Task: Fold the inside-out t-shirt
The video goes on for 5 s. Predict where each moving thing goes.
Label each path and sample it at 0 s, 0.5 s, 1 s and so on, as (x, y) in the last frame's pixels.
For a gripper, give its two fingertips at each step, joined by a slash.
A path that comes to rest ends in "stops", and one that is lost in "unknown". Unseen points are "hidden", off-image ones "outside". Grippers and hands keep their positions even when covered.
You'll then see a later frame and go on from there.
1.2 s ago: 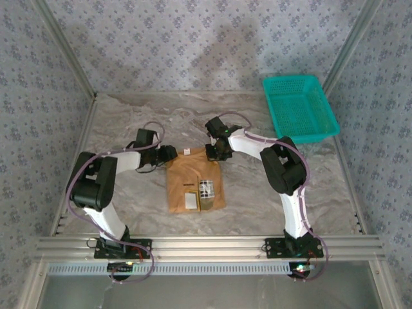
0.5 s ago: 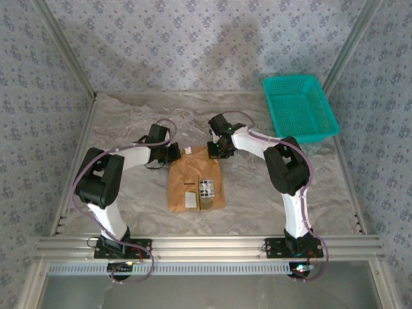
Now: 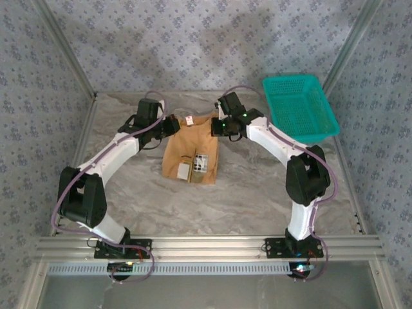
orange-brown t-shirt: (192, 150) (198, 102) (195, 119) (193, 136) (191, 153) (190, 154) (190, 155) (188, 158) (185, 158) (175, 148) (164, 135)
robot's left gripper: (178, 125)/(178, 125) (173, 93)/(173, 93) (179, 156)/(179, 156) (173, 145)/(173, 145) (170, 146)/(170, 146) (159, 130)/(170, 127) (174, 160)/(181, 156) (164, 155)/(175, 152) (178, 163)/(189, 159) (160, 139)/(170, 134) (152, 132)/(165, 126)
robot's right gripper: (214, 130)/(214, 130) (214, 86)/(214, 86) (213, 159)/(213, 159) (212, 143)/(212, 143) (209, 142)/(210, 142) (210, 133)/(220, 134) (206, 155)/(210, 156) (202, 159)/(212, 162) (236, 155)/(247, 160) (239, 154)/(250, 158) (240, 152)/(251, 156)

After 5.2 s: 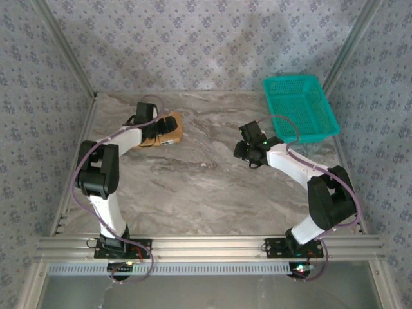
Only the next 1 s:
robot's left gripper: (159, 131)/(173, 125) (163, 134)/(180, 127) (148, 126)/(171, 127)
robot's right gripper: (240, 152)/(251, 156) (245, 147)/(266, 151) (284, 152)/(308, 157)

